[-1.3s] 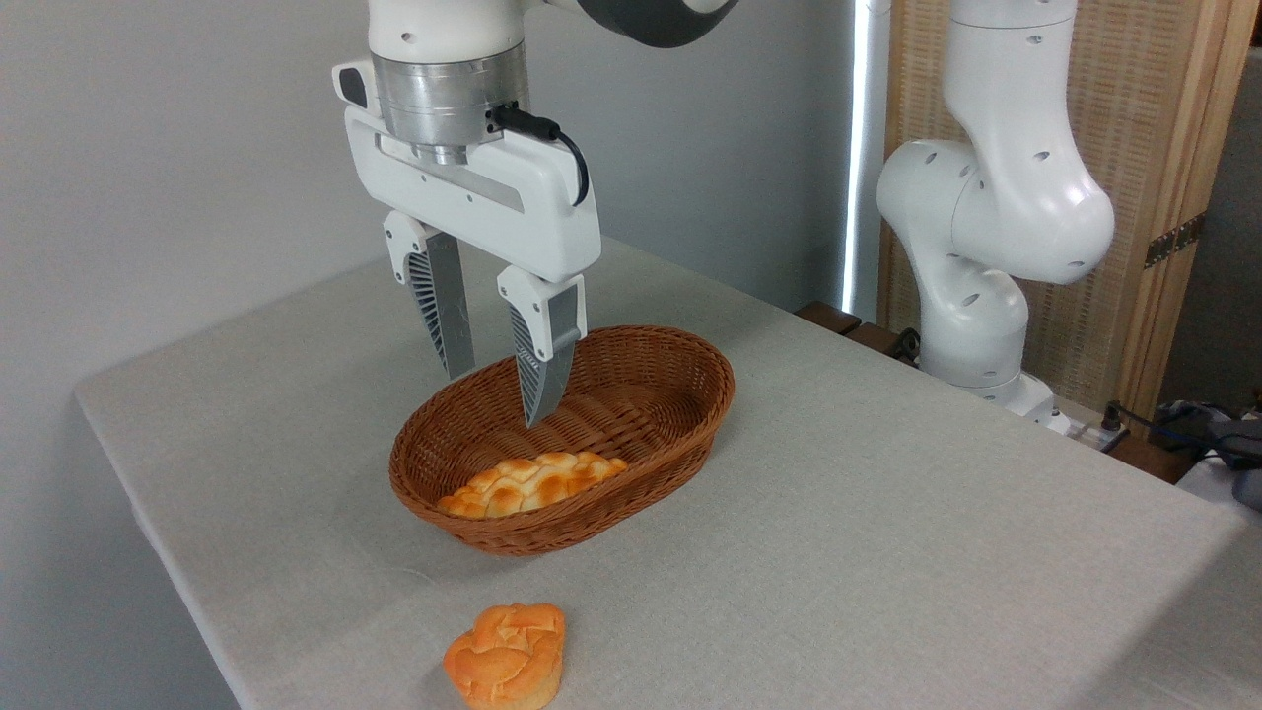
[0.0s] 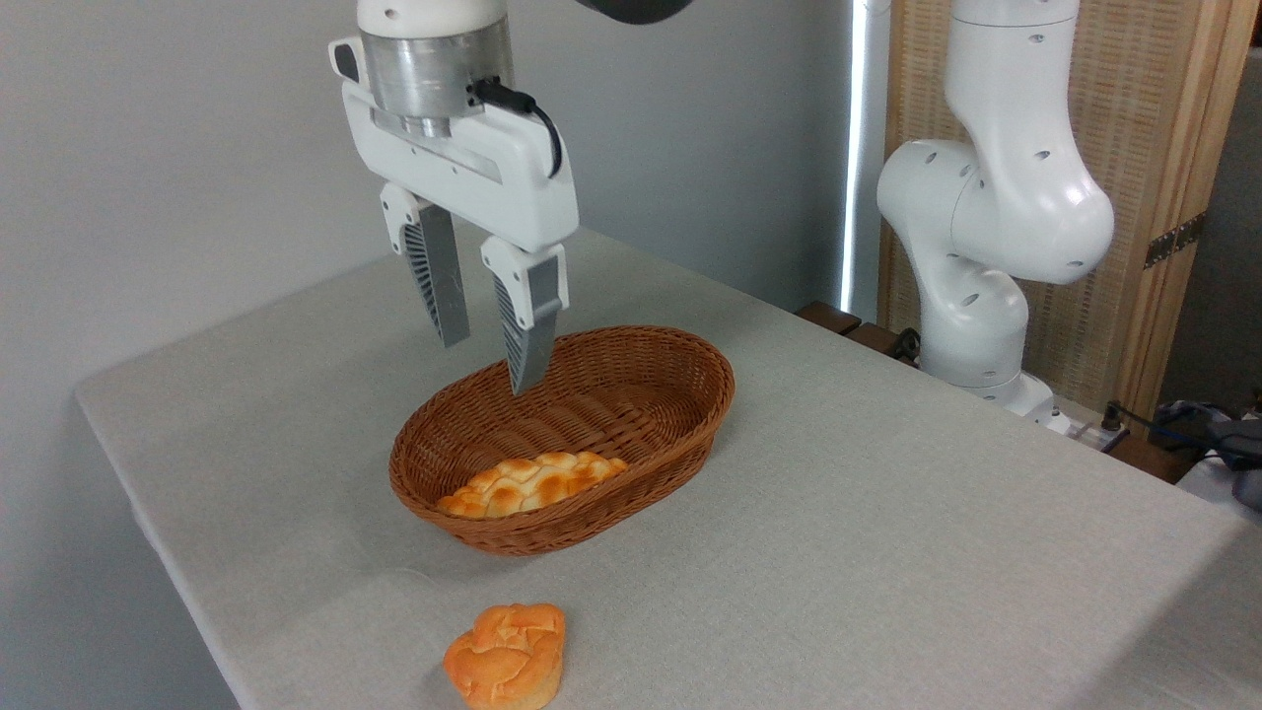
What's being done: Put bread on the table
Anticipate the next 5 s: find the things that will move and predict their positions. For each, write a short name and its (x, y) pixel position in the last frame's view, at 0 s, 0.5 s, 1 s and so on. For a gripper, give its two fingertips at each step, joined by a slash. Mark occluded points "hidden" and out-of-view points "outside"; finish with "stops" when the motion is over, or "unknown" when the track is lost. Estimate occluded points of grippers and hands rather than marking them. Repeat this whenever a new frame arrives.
long braided bread: (534, 491) (534, 491) (534, 491) (534, 491) (534, 491) (534, 491) (533, 489) (530, 485) (528, 482) (520, 477) (496, 473)
white gripper with grey fingers: (454, 343)/(527, 389) (480, 369)/(546, 416) (507, 396)/(565, 444) (534, 422)/(584, 471) (536, 440)/(580, 489) (536, 465)/(576, 514) (532, 469)/(573, 517) (530, 467)/(569, 510) (529, 463)/(561, 498) (518, 452)/(546, 484) (497, 442)/(526, 478)

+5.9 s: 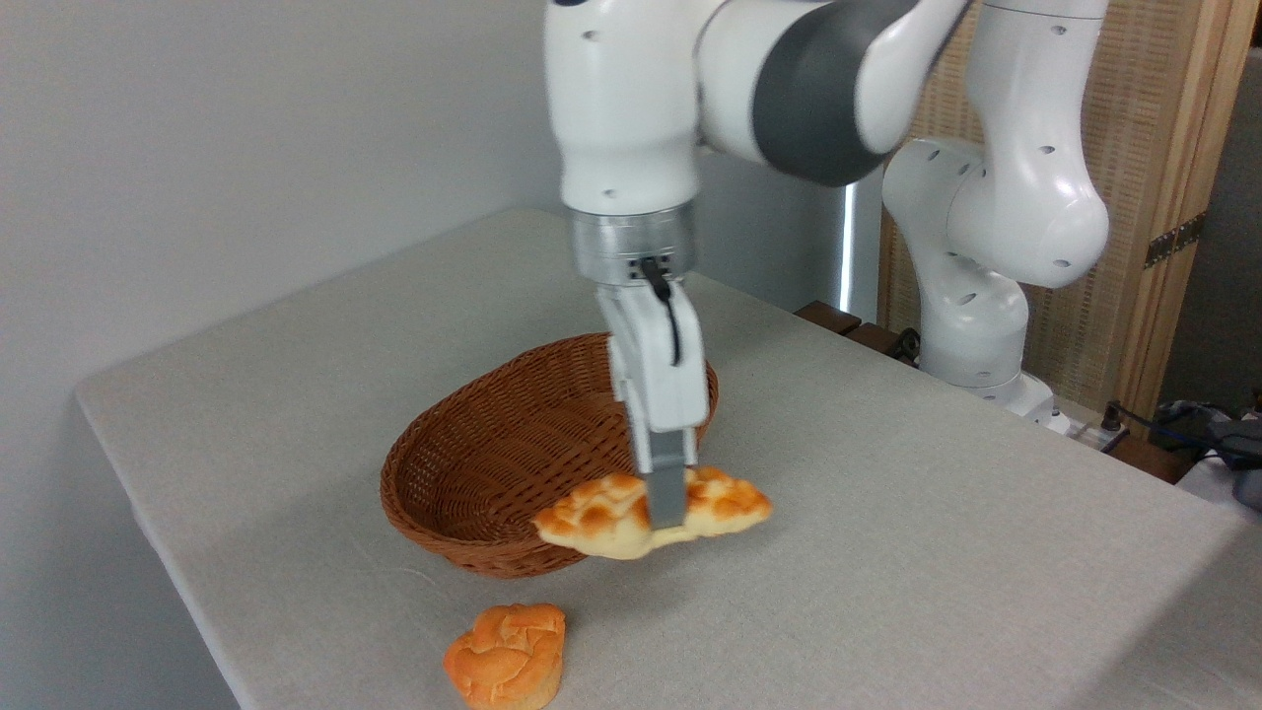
long braided bread: (649, 513) (720, 525) (733, 531) (734, 543) (741, 575) (749, 602) stops
white gripper with grey fingers: (651, 489)/(668, 527) (720, 499)/(738, 540) (731, 505)/(754, 558) (729, 498)/(757, 567) (724, 490)/(757, 570) (693, 461)/(736, 540) (579, 364)/(649, 431) (505, 359)/(573, 415) (445, 353)/(514, 400) (442, 344)/(513, 392) (438, 339)/(507, 387)

